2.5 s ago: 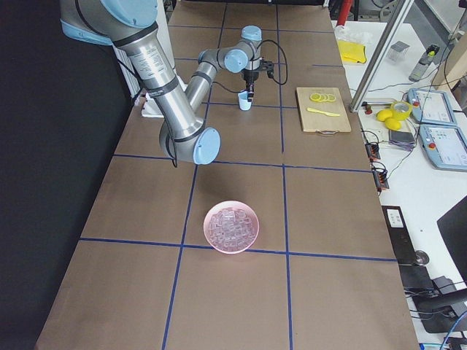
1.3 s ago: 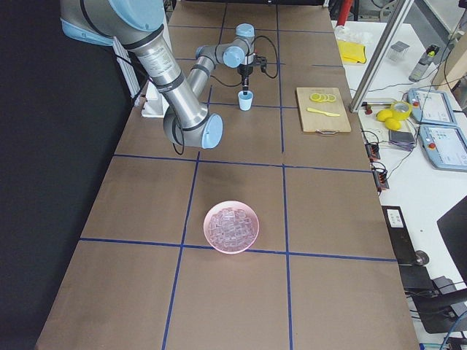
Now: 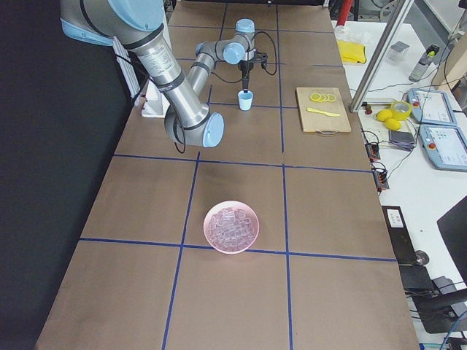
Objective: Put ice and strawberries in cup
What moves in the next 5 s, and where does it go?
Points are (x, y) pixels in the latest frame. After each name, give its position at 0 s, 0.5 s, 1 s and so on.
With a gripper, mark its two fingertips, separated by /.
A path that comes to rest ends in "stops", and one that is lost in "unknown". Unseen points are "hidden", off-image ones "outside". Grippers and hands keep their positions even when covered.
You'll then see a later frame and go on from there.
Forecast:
red strawberry: hidden hidden hidden (253, 50) (253, 50) (253, 50) (253, 50) (253, 46) (252, 44) (247, 64) (247, 80)
robot's left gripper: (268, 3)/(266, 9) (267, 11)/(265, 17) (259, 26)/(259, 32) (253, 40)/(253, 47) (253, 46)/(254, 54) (253, 48)/(253, 54) (253, 50)/(253, 54) (249, 45)/(249, 48) (249, 43)/(250, 46) (242, 63)/(243, 66) (243, 81)/(244, 84)
robot's right gripper: (246, 81)/(246, 92) (257, 80)/(257, 93) (271, 99)/(275, 114) (275, 122)/(282, 138) (275, 126)/(282, 142) (275, 126)/(282, 143) (275, 127)/(282, 143) (275, 126)/(281, 143) (270, 138)/(277, 156) (264, 159)/(271, 178) (260, 168)/(267, 188)

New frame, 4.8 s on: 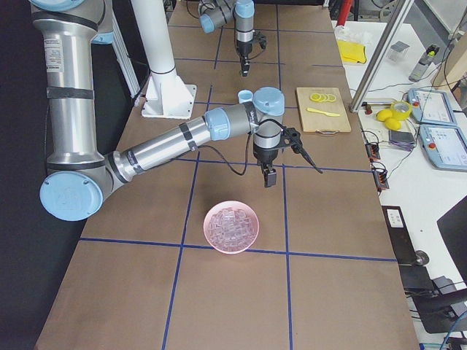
red strawberry: (244, 74) (249, 87) (248, 91) (247, 94) (245, 97) stops
robot's left gripper: (241, 73)/(242, 77) (246, 87)/(247, 90) (246, 91)/(247, 94) (243, 89)/(245, 96) (243, 85)/(246, 94) (255, 67)/(256, 76) (270, 44)/(270, 52) (278, 26)/(275, 34) (279, 7)/(275, 15) outside/(273, 1) outside
robot's right gripper: (261, 165)/(268, 185) (259, 168)/(266, 188) (259, 168)/(266, 188) (259, 168)/(266, 188) (259, 168)/(266, 189) (256, 174)/(263, 195) (253, 190)/(259, 213) (250, 212)/(256, 238) (249, 224)/(253, 251) stops

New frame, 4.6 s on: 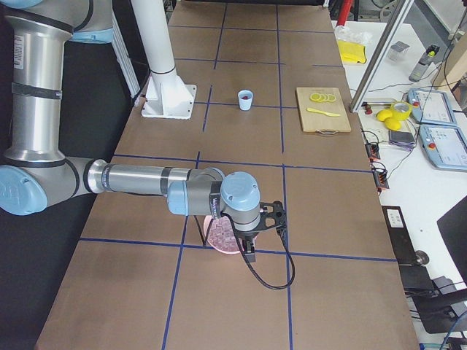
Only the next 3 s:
robot's left gripper: outside outside outside outside outside outside/(257, 1) outside/(256, 2)

